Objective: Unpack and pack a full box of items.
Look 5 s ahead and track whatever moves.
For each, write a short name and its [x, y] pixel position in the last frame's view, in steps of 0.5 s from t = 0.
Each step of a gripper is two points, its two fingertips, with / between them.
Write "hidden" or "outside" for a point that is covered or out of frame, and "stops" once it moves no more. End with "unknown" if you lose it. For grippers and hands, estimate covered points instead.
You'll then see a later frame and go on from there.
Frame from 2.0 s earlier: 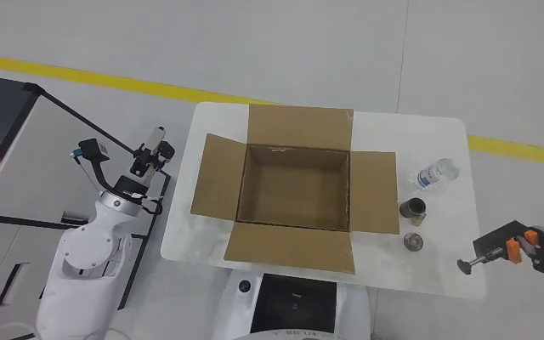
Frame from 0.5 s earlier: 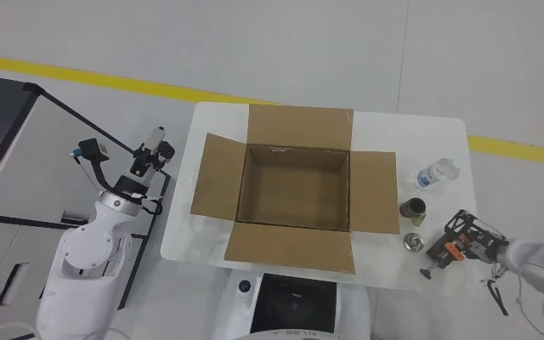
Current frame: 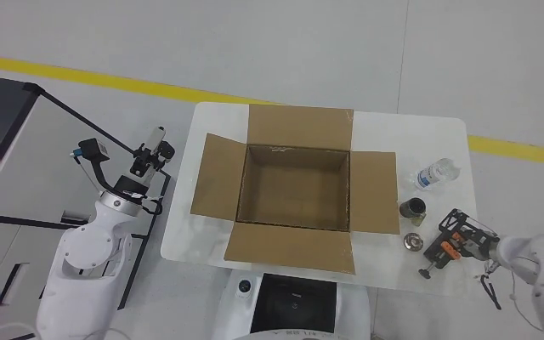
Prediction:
robot's right gripper: [452, 240]/[453, 239] [450, 240]/[464, 226] [528, 198]/outside [513, 205]/outside [516, 182]/outside [491, 176]/[520, 170] [491, 176]/[520, 170] [491, 176]/[520, 170] [491, 175]/[519, 169] [495, 167]/[507, 165] [444, 192]/[481, 173]

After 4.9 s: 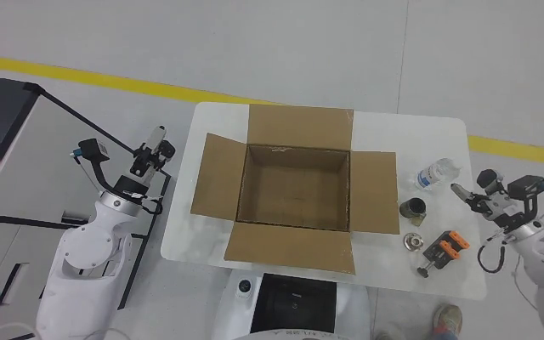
clear plastic water bottle: [436, 174] [436, 174] [436, 174] [434, 166] [452, 149] [441, 130] [417, 143] [395, 152] [373, 162] [342, 165] [314, 170]
robot's right gripper: [450, 187]/[484, 172] [424, 189]/[463, 170] [415, 176]/[452, 166] [417, 167]/[439, 162] [436, 151]/[454, 145] [422, 139]/[435, 119] [400, 155]/[408, 132] [400, 155]/[408, 132] [382, 165]/[390, 142] [329, 163]/[330, 146] [306, 186]/[308, 175]

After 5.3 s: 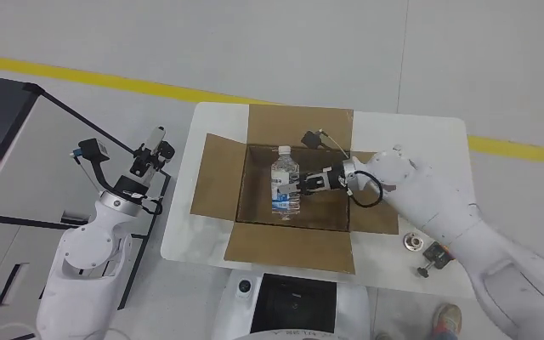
clear plastic water bottle: [286, 184] [280, 187] [273, 186] [259, 189] [260, 189] [261, 189] [262, 189] [263, 188] [271, 185] [280, 183] [282, 183]
cardboard box: [295, 188] [295, 187] [294, 184] [292, 184] [293, 184] [293, 183] [293, 183] [295, 182] [305, 180] [316, 183] [317, 182]
robot's right gripper: [278, 191]/[283, 188] [270, 194]/[279, 192] [265, 190]/[279, 189] [266, 184]/[281, 182] [316, 132]/[317, 118] [397, 151]/[397, 138] [416, 149]/[406, 157] [375, 168]/[372, 172] [388, 167]/[388, 167] [402, 176]/[402, 176] [476, 169]/[461, 165]

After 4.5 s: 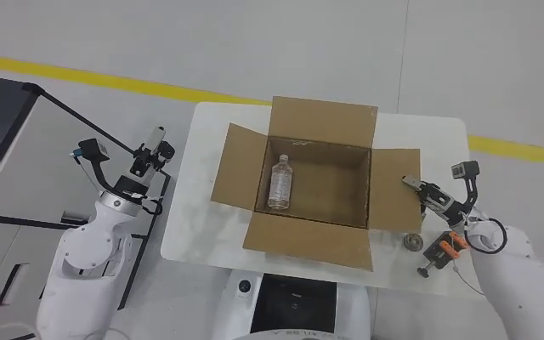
robot's right gripper: [402, 176]/[402, 176] [476, 169]/[461, 165] [530, 185]/[517, 168] [530, 185]/[517, 168] [532, 183]/[519, 166] outside [542, 208]/[538, 189] [486, 251]/[519, 231] [494, 232]/[534, 215] [469, 243]/[512, 220] [467, 240]/[487, 229]

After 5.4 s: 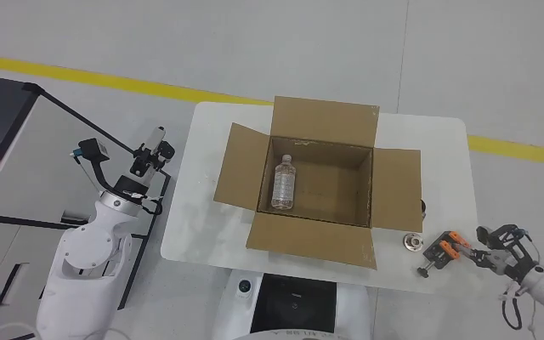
black and orange vise: [443, 252] [443, 252] [442, 248] [439, 226] [436, 204] [427, 186] [397, 183] [367, 181] [342, 180] [338, 187] [336, 192]
robot's right gripper: [453, 248]/[479, 231] [454, 242]/[468, 232] [451, 244]/[465, 234] [453, 239]/[457, 236] [491, 215]/[495, 212] [410, 174]/[413, 169] [404, 176]/[407, 171] [350, 158]/[351, 152] [341, 163]/[342, 159] [337, 172]/[337, 168] [334, 177]/[334, 172]

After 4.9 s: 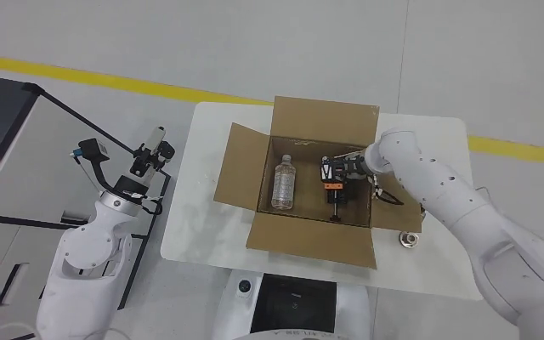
robot's right gripper: [334, 177]/[334, 172] [335, 180]/[334, 160] [331, 140]/[335, 118] [467, 158]/[483, 139] [447, 195]/[471, 166] [435, 235]/[449, 218] [410, 249]/[423, 232] [414, 254]/[440, 220] [417, 248]/[432, 229] [412, 262]/[437, 226] [417, 251]/[431, 236]

